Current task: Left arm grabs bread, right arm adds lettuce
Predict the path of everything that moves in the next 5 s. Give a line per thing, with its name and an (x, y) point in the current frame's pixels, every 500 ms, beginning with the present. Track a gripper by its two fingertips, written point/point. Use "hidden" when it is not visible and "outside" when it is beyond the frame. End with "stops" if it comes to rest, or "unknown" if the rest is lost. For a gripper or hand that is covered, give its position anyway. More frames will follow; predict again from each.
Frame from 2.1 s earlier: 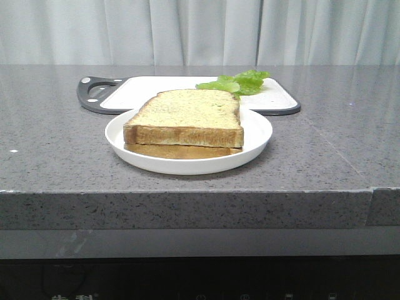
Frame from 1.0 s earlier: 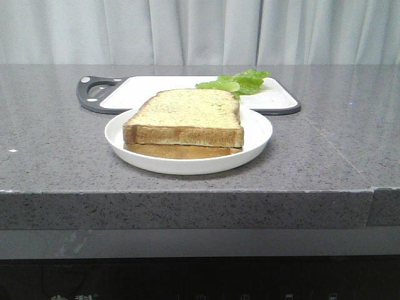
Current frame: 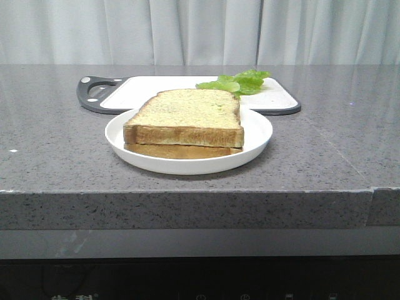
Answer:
slice of bread: (186, 119) (186, 119) (186, 119) (186, 119) (186, 119) (186, 119) (188, 119) (184, 99) (179, 79) (175, 59) (117, 50)
robot's left gripper: outside outside outside (124, 64)/(159, 50) (170, 82)/(203, 66) (177, 93)/(210, 77) (183, 100)/(207, 89) (193, 95)/(198, 92) (195, 78)/(198, 77) outside outside

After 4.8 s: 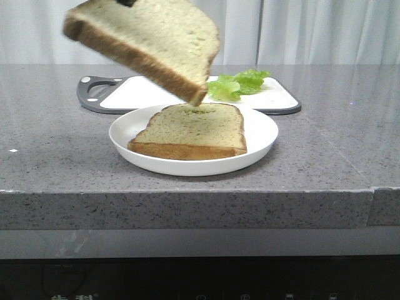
slice of bread: (152, 43) (65, 60) (66, 58) (66, 58) (66, 57) (66, 57) (66, 57) (64, 58) stops
green lettuce leaf: (234, 84) (234, 84) (234, 84) (234, 84) (234, 84) (231, 78) (234, 33) (233, 20) (207, 47) (187, 73) (186, 99)
robot's left gripper: outside outside outside outside outside outside outside outside (39, 2)/(42, 0) outside outside
robot's right gripper: outside outside (299, 25)/(327, 39) (253, 47)/(273, 62) (243, 68)/(260, 83) (243, 71)/(246, 74) (240, 4)/(241, 6) outside outside (197, 10)/(198, 13) (200, 72)/(201, 76)

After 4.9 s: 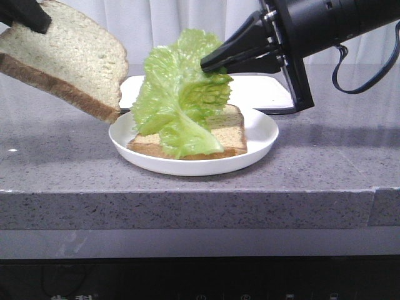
slice of bread: (65, 61) (66, 61) (108, 71) (150, 82) (184, 92) (184, 100) stops
green lettuce leaf: (182, 95) (200, 113) (200, 116) (199, 118) stops
robot's left gripper: outside outside outside outside (178, 61)/(180, 57) (169, 79)/(189, 42) (76, 28)/outside outside stops
robot's right gripper: (198, 70)/(199, 73) (206, 71)/(225, 102) (274, 0)/(294, 37) outside/(301, 33) (282, 5)/(304, 39) (283, 6)/(305, 40) outside outside stops

